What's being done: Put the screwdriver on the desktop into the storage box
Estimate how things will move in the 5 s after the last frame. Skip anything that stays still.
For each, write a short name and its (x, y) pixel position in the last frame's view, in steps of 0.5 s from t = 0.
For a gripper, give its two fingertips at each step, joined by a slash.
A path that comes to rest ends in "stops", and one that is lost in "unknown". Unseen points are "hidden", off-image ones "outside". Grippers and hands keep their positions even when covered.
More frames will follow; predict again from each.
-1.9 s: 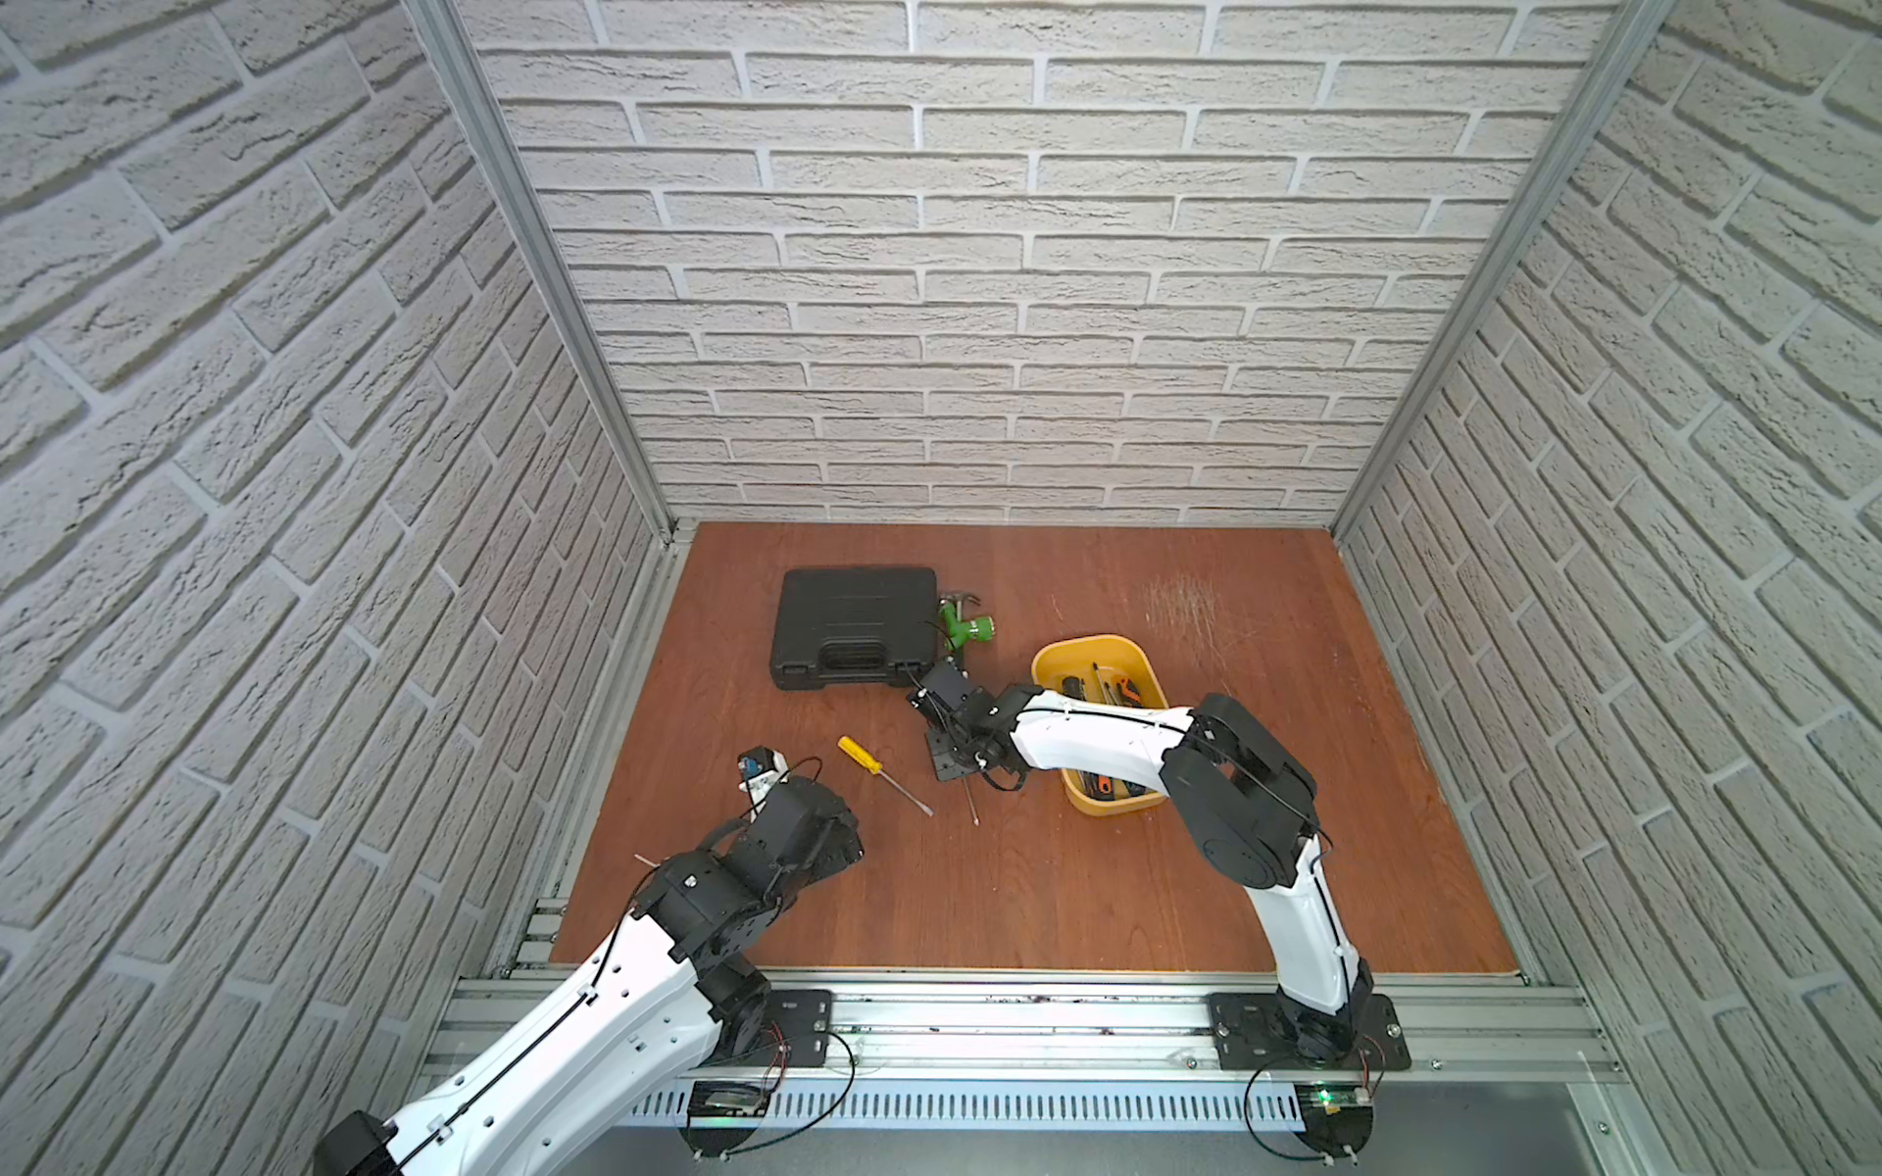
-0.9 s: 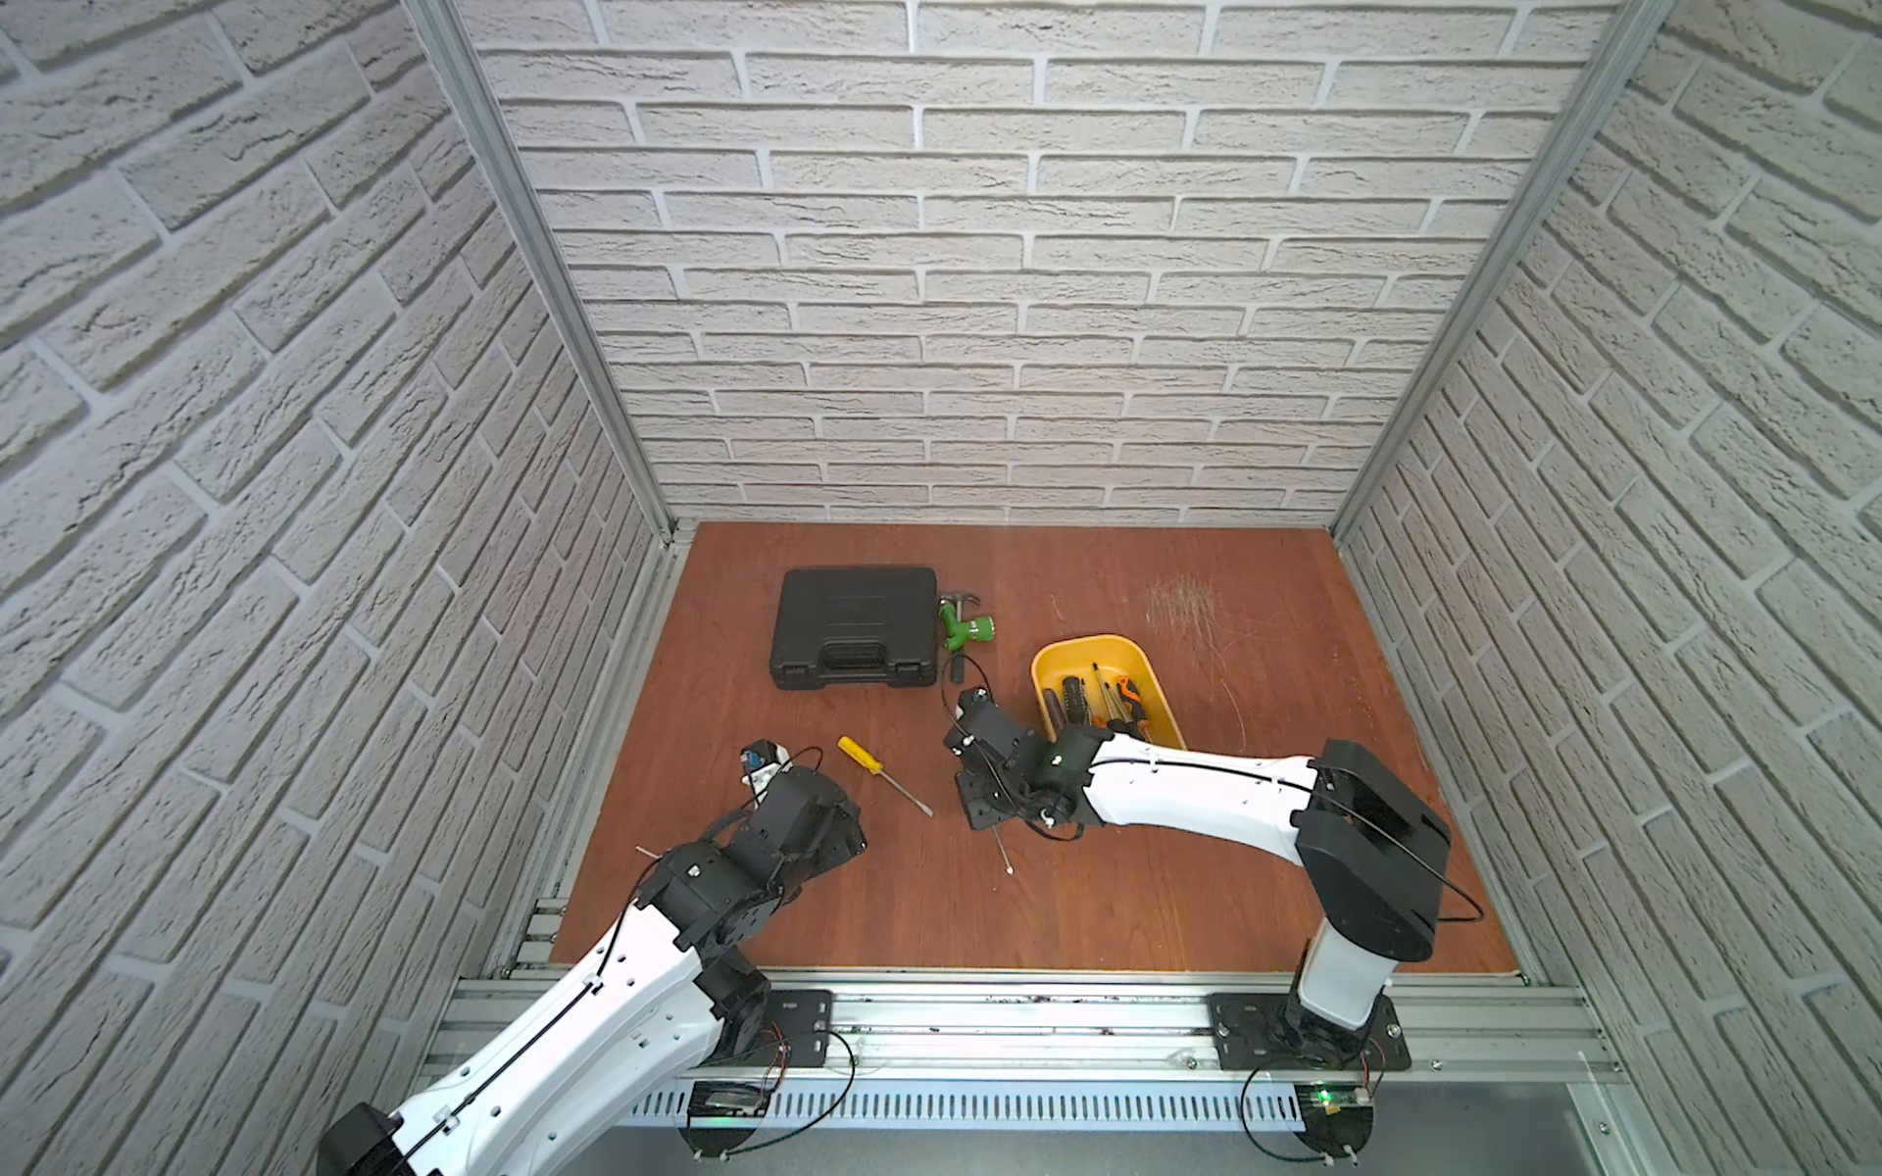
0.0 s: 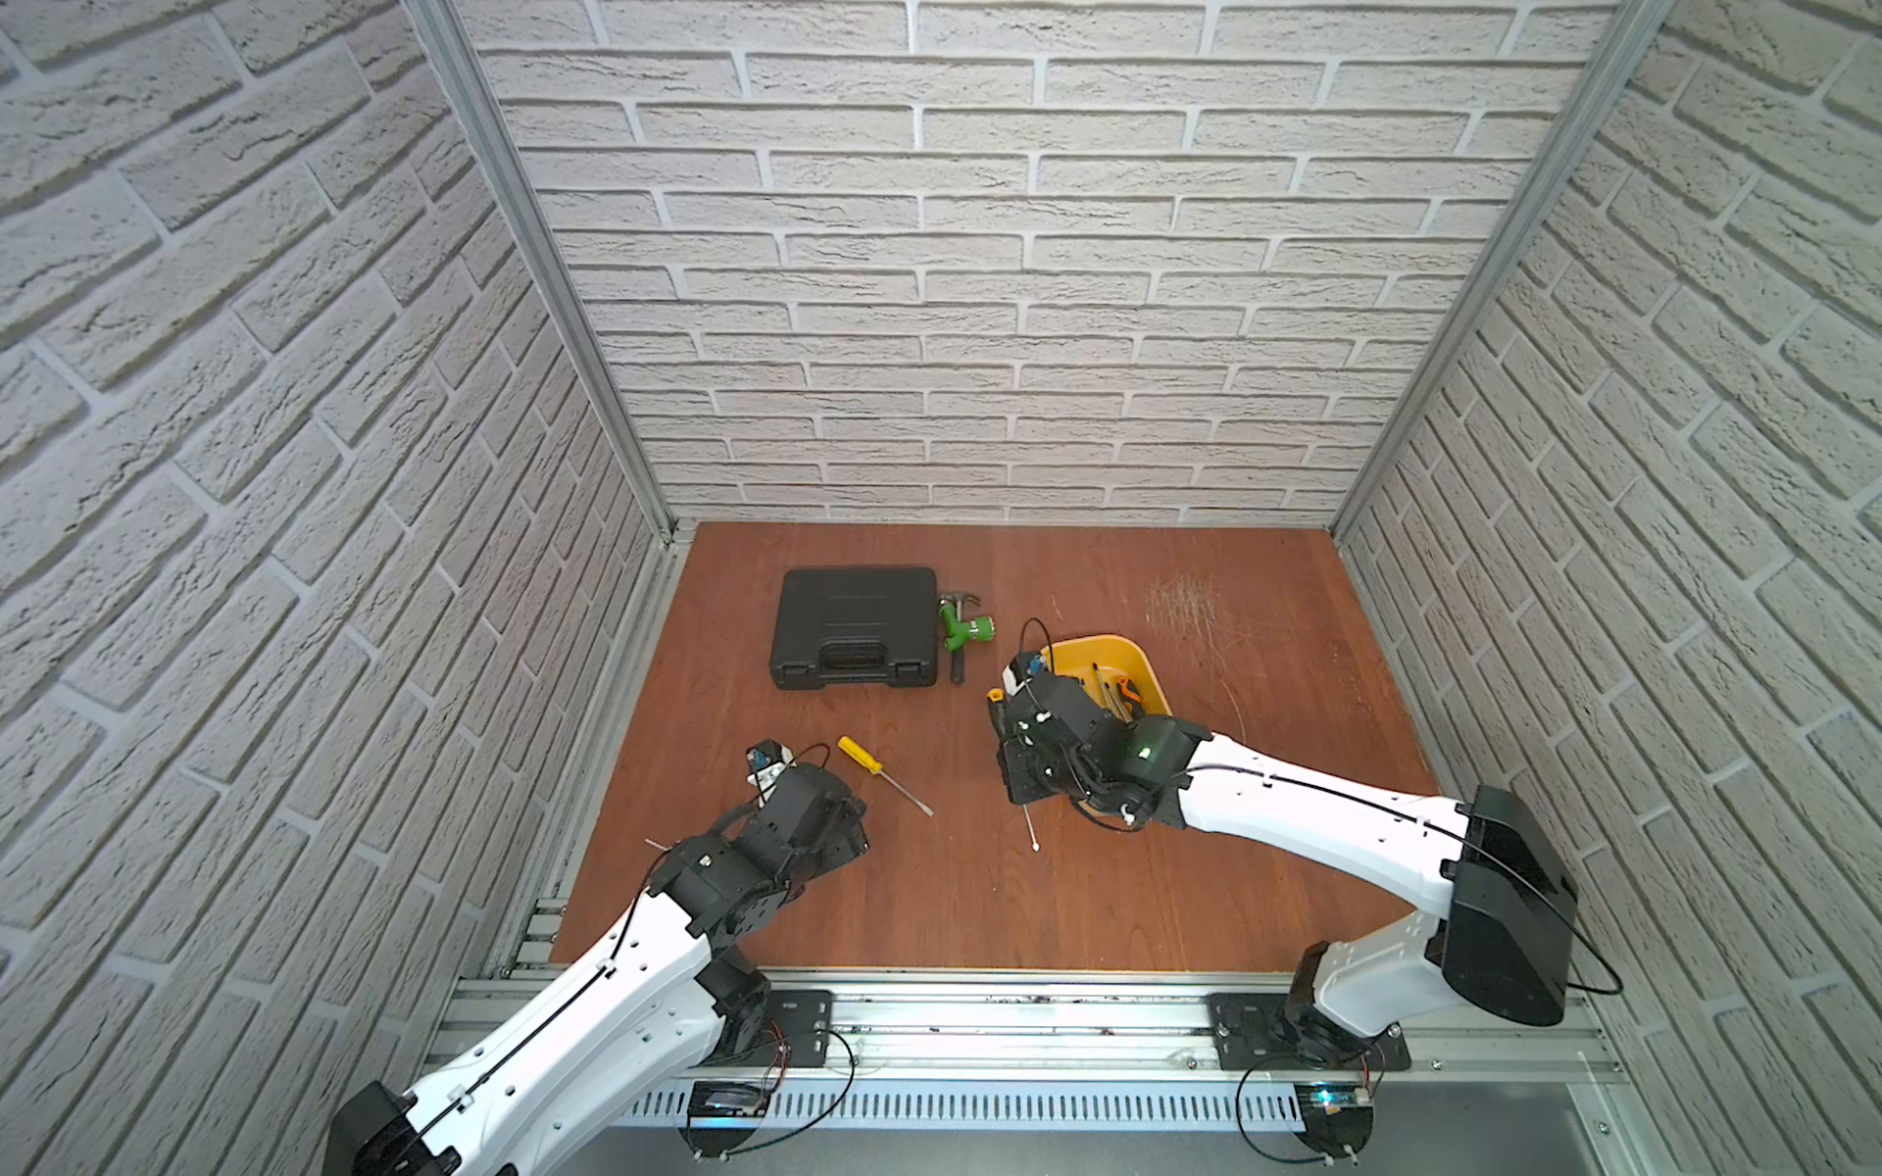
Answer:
black-handled screwdriver: (1015, 770) (1106, 720) (1162, 714) (1147, 717) (1133, 713) stops
robot's right gripper: (1000, 757)/(1016, 752) (1095, 706)/(1112, 706) (1151, 700)/(1168, 702) (1133, 707)/(1150, 705) (1120, 694)/(1136, 690) stops

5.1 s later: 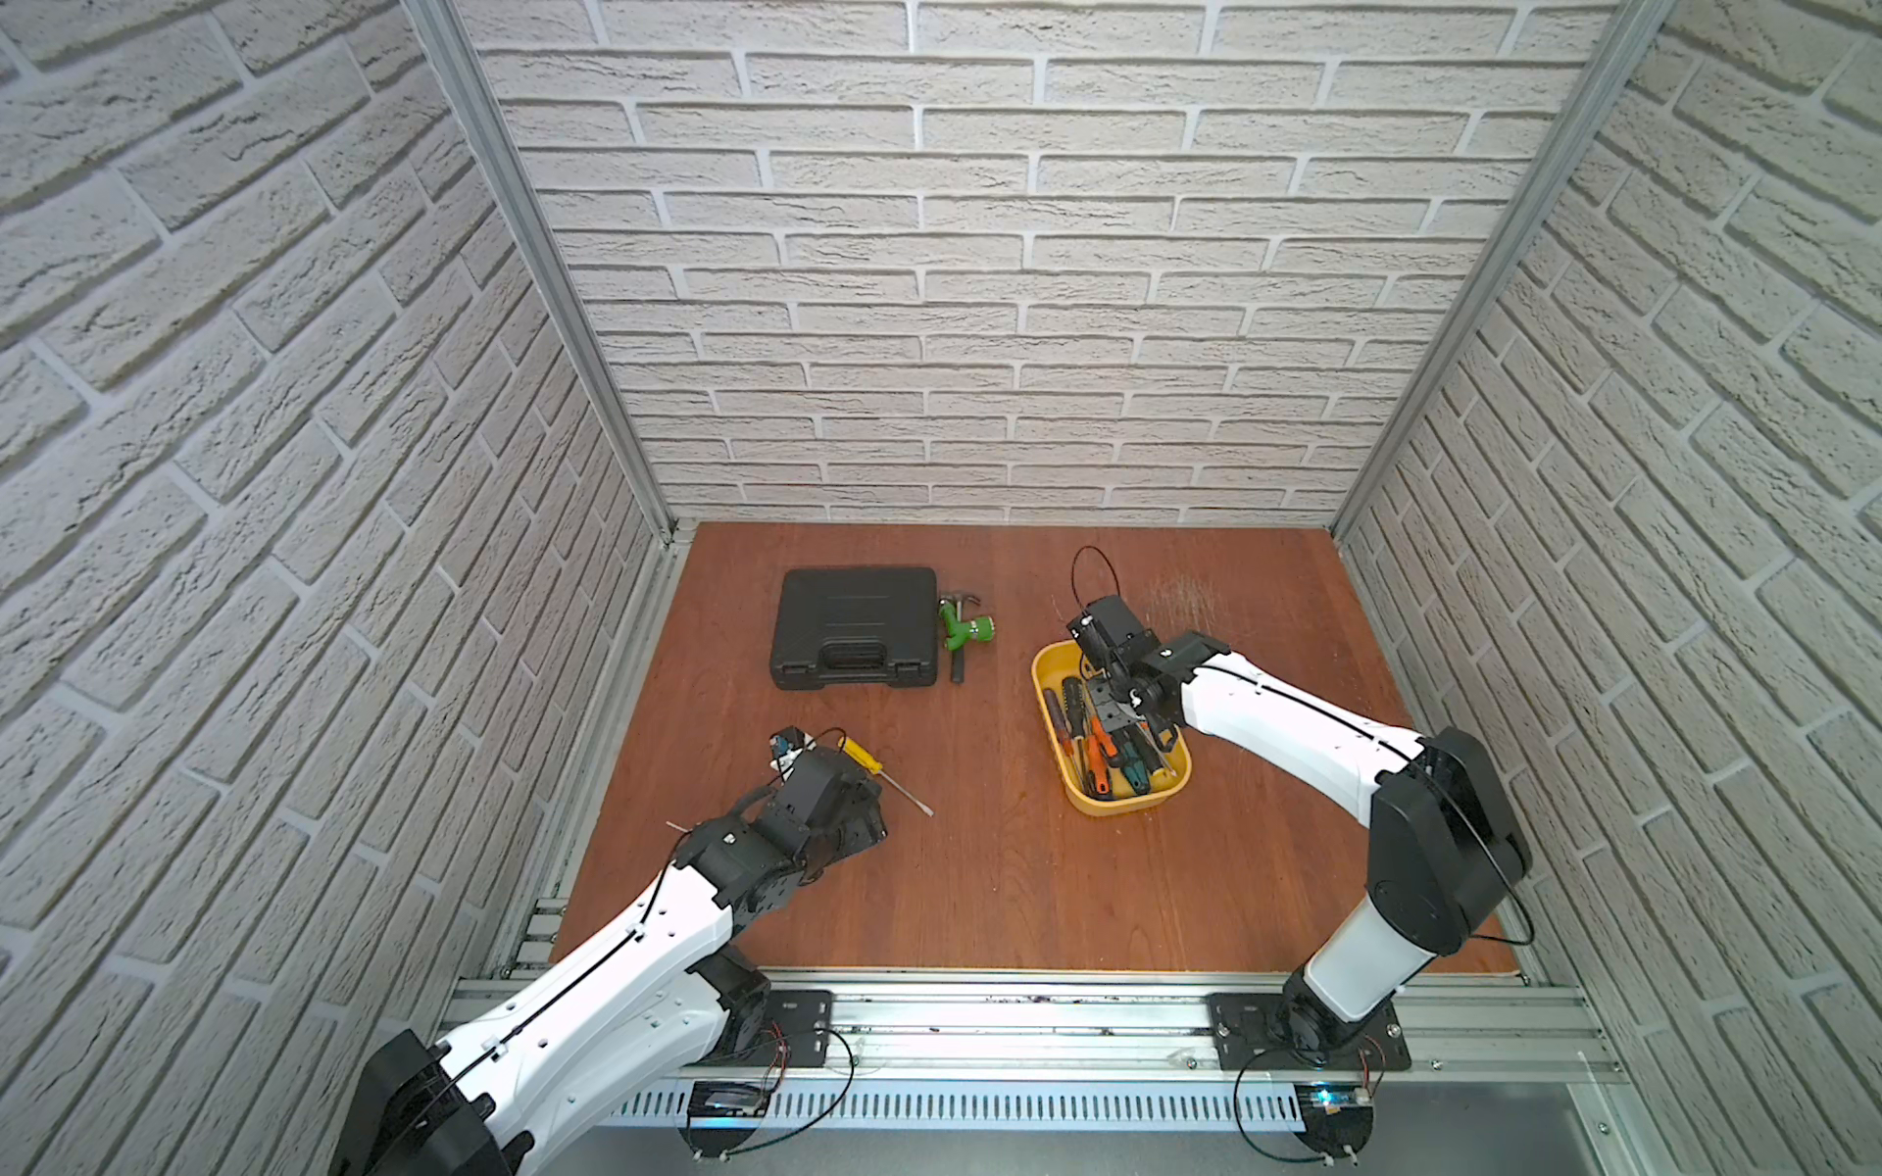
black-handled screwdriver: (1129, 723) hidden hidden hidden hidden hidden hidden hidden hidden (1100, 764) (1100, 764)
yellow storage box: (1109, 723) (1109, 723) (1109, 723) (1109, 723) (1109, 723) (1105, 723) (1097, 730) (1082, 749) (1071, 760) stops
robot's left gripper: (822, 830)/(877, 805) (822, 832)/(877, 807) (821, 834)/(876, 809) (822, 814)/(876, 791) (830, 798)/(878, 778) (834, 797)/(880, 778) (833, 801)/(879, 782) (831, 804)/(877, 785) (834, 804)/(881, 786) (843, 773)/(882, 759) (851, 768)/(873, 760)
robot's right gripper: (1114, 697)/(1144, 685) (1084, 719)/(1108, 711) (1092, 730)/(1098, 728) (1090, 741)/(1093, 741) (1091, 739)/(1094, 739) (1084, 761)/(1087, 760) (1060, 777)/(1063, 776) (1024, 799)/(1026, 797) (1016, 804)/(1025, 799) (1074, 751)/(1101, 744) (1088, 757)/(1114, 751)

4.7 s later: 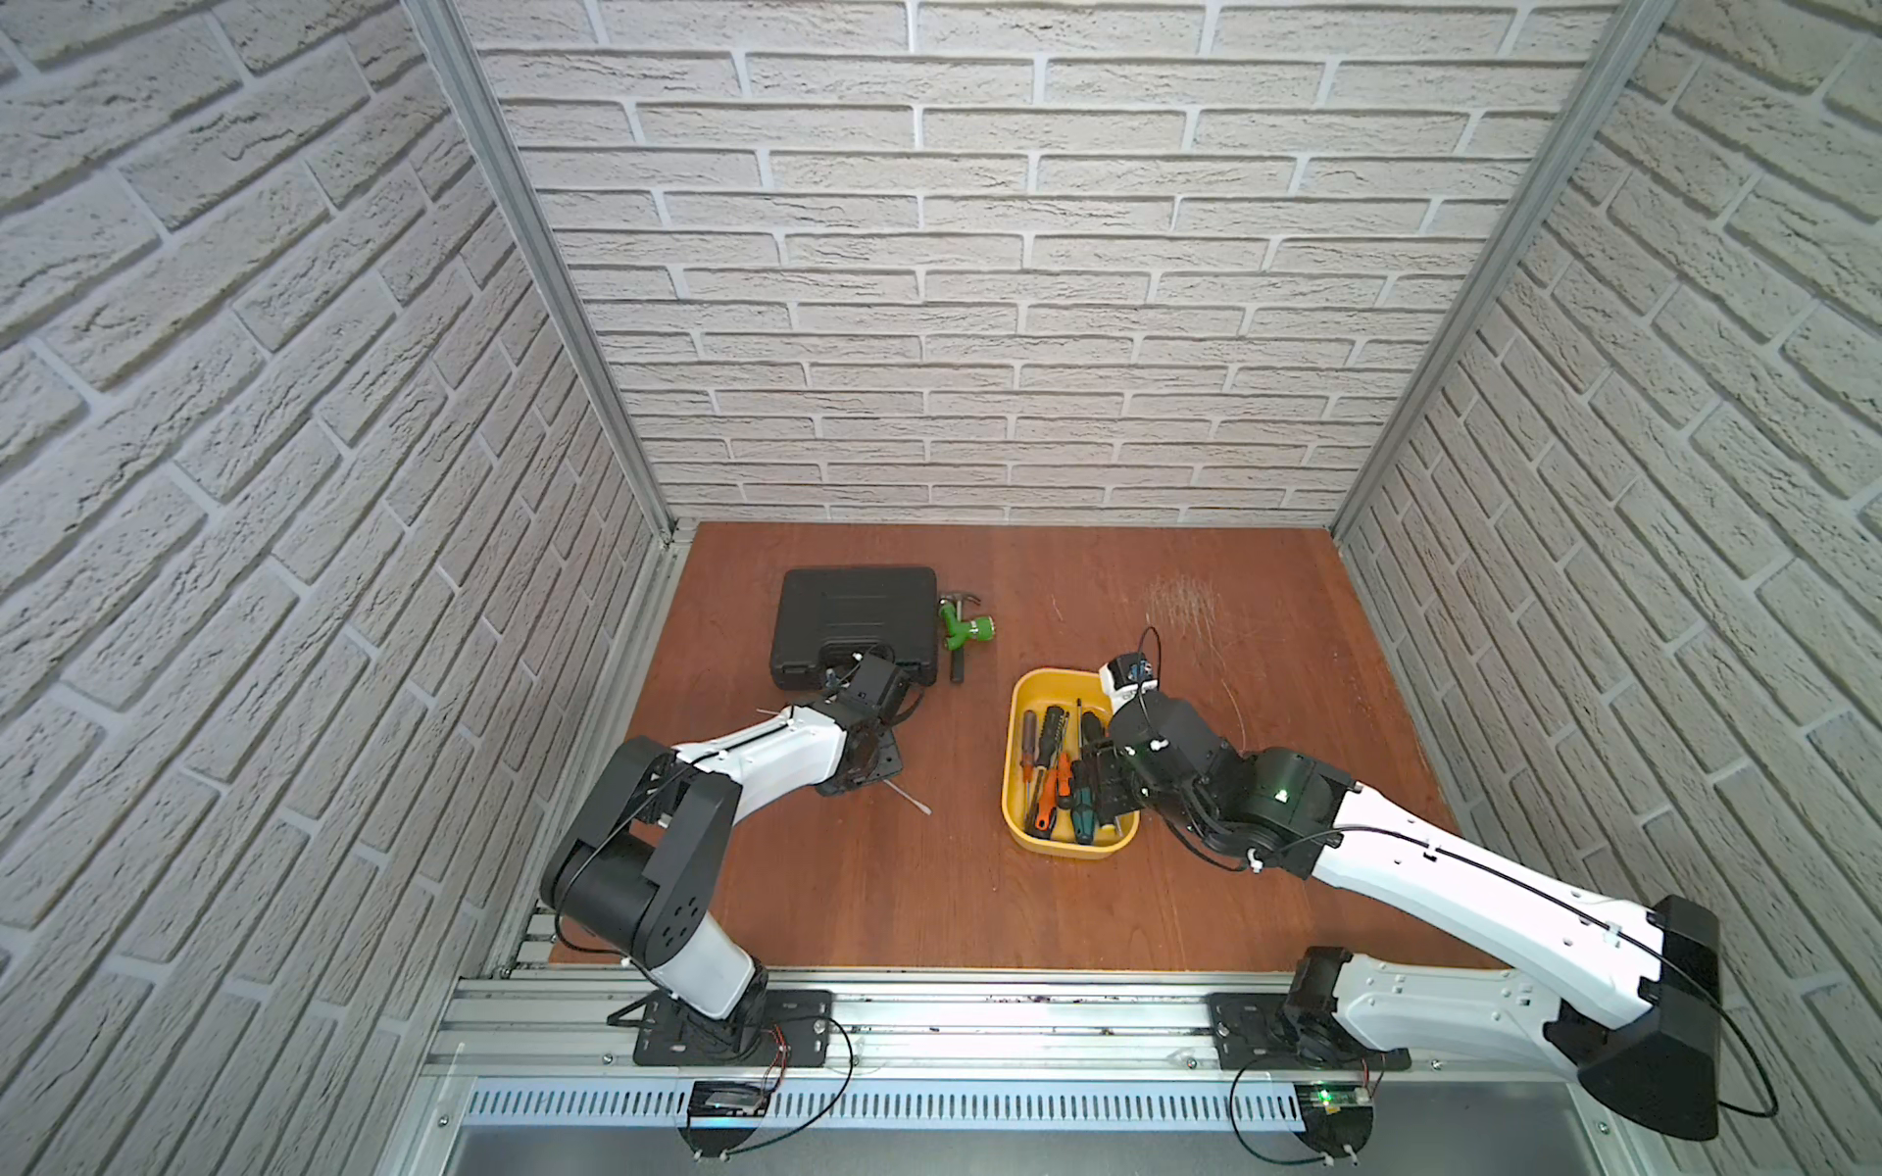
yellow-handled screwdriver: (885, 773) (890, 778) (895, 783) (925, 766) (962, 747) (1000, 747) (1031, 750) stops
robot's left gripper: (844, 773)/(879, 761) (853, 768)/(869, 762) (862, 767)/(876, 763) (919, 733)/(934, 730) (957, 712)/(970, 709) (993, 725)/(1007, 723) (1034, 717)/(1049, 717) (1047, 722)/(1061, 723) stops
robot's right gripper: (1082, 753)/(1108, 747) (1090, 753)/(1116, 748) (1103, 751)/(1129, 749) (1110, 755)/(1136, 754) (1053, 766)/(1073, 761) (1067, 765)/(1091, 761) (1127, 762)/(1154, 764) (1131, 776)/(1158, 777) (1127, 784)/(1153, 785) (1128, 781)/(1154, 781) (1134, 768)/(1159, 769)

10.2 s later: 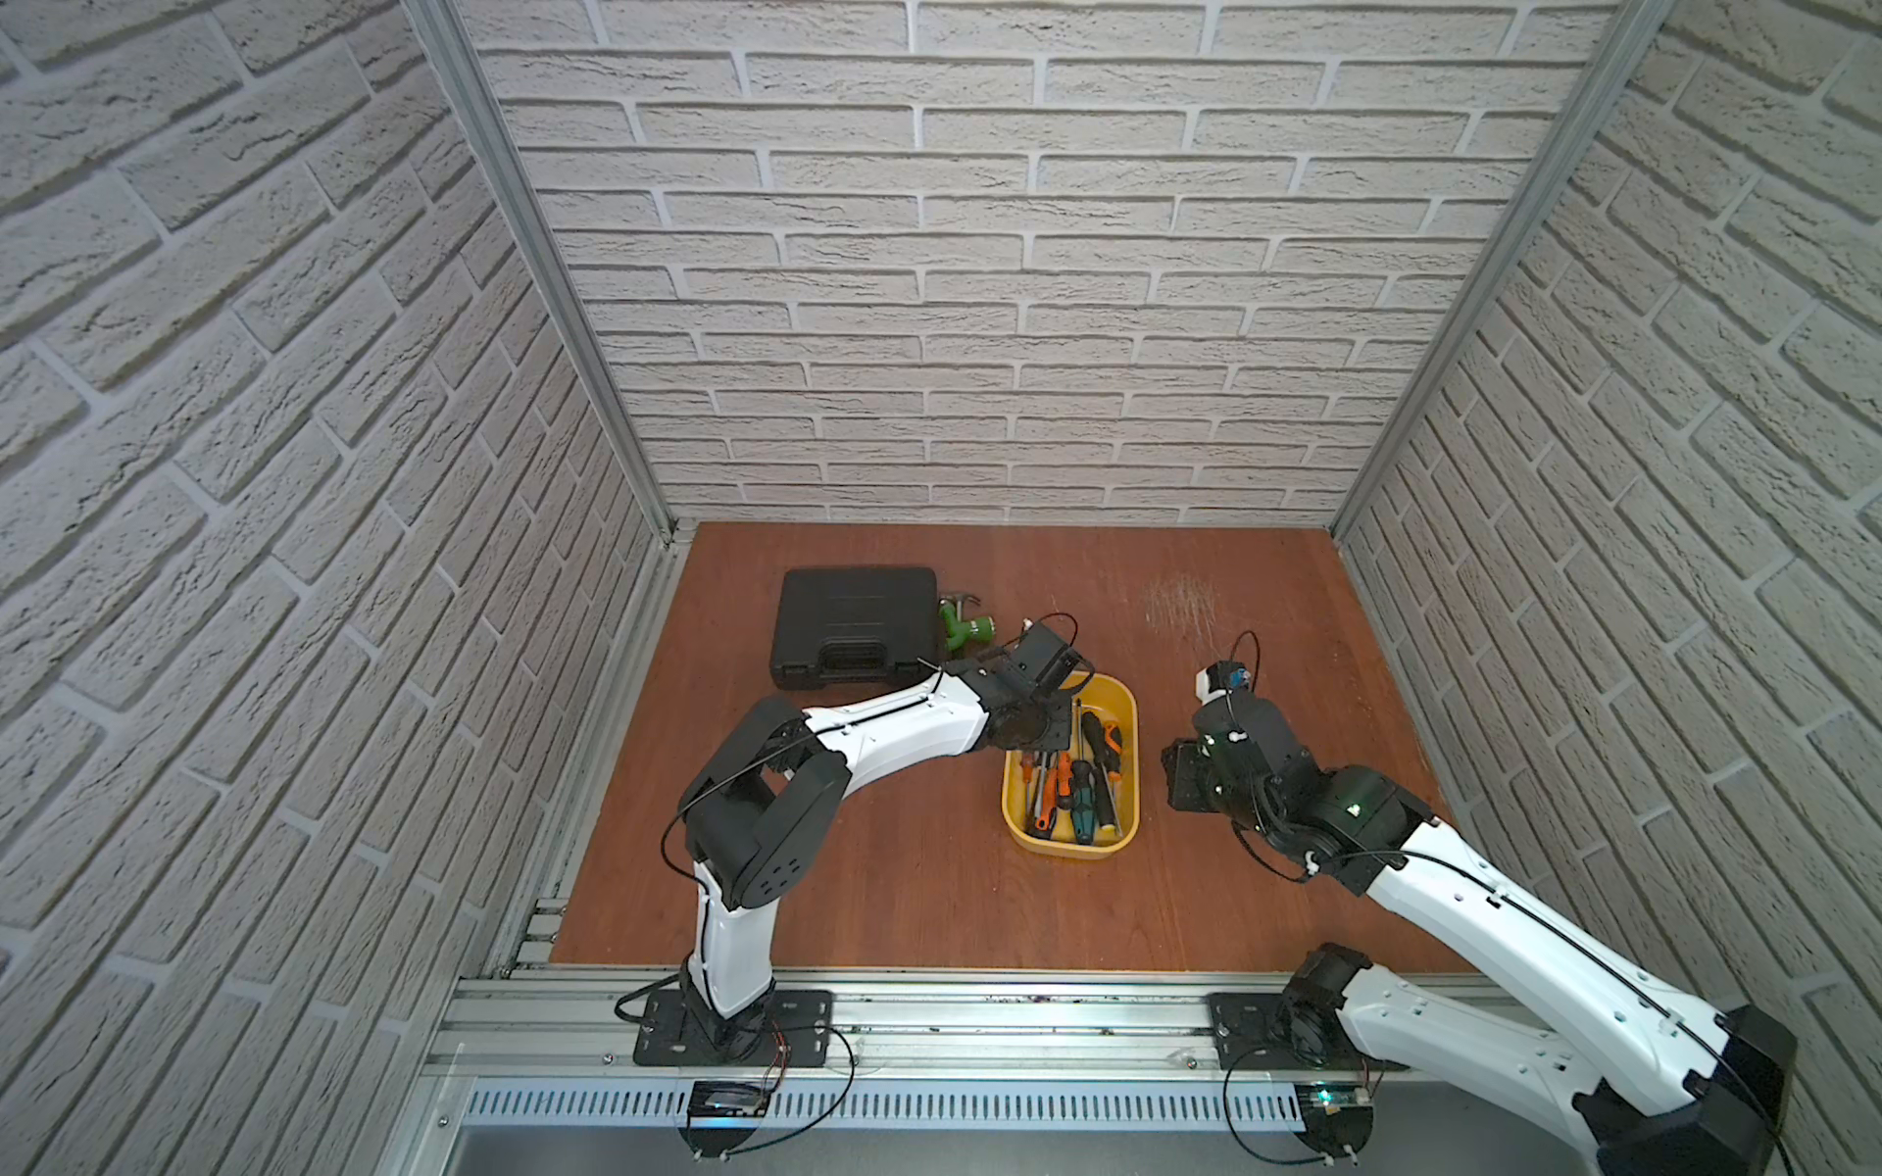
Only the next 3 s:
robot's left gripper: (1045, 729)/(1059, 729) (1043, 727)/(1057, 728) (1018, 717)/(1089, 723) (814, 598)/(903, 601) (674, 706)/(747, 698) (691, 705)/(764, 696) (698, 690)/(770, 682)
robot's right gripper: (1164, 755)/(1190, 756) (1166, 754)/(1192, 755) (1168, 752)/(1194, 754) (1214, 724)/(1295, 732) (1270, 715)/(1350, 738) (1214, 690)/(1284, 695) (1211, 674)/(1281, 679)

